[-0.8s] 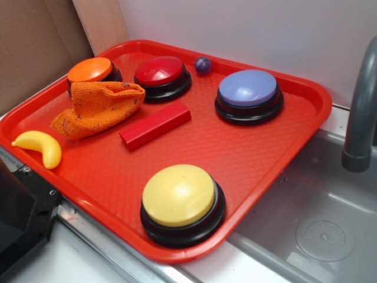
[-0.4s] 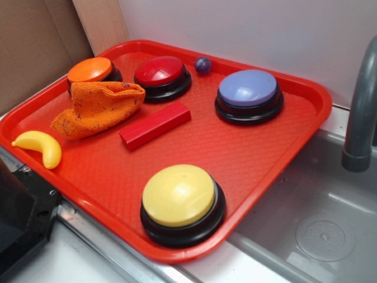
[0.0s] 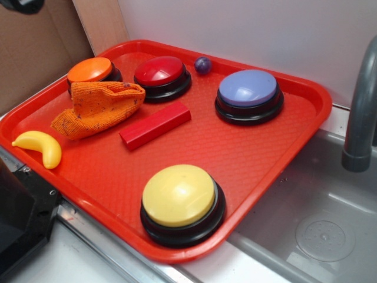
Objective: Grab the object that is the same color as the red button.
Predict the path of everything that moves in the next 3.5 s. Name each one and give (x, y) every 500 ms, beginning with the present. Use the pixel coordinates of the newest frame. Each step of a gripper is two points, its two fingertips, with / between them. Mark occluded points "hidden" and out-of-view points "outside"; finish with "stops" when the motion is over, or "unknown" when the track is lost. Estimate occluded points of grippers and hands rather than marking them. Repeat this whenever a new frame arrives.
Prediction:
red rectangular block: (156, 126) (156, 126) (156, 126) (156, 126) (157, 128) (143, 102) (117, 56) (96, 19)
robot's right gripper: outside/(37, 6) (79, 40)/(108, 50) (126, 77)/(158, 91) (141, 101)/(173, 119) (148, 118)/(177, 138) (148, 122)/(169, 135) (136, 69)/(161, 80) (85, 8)/(112, 11)

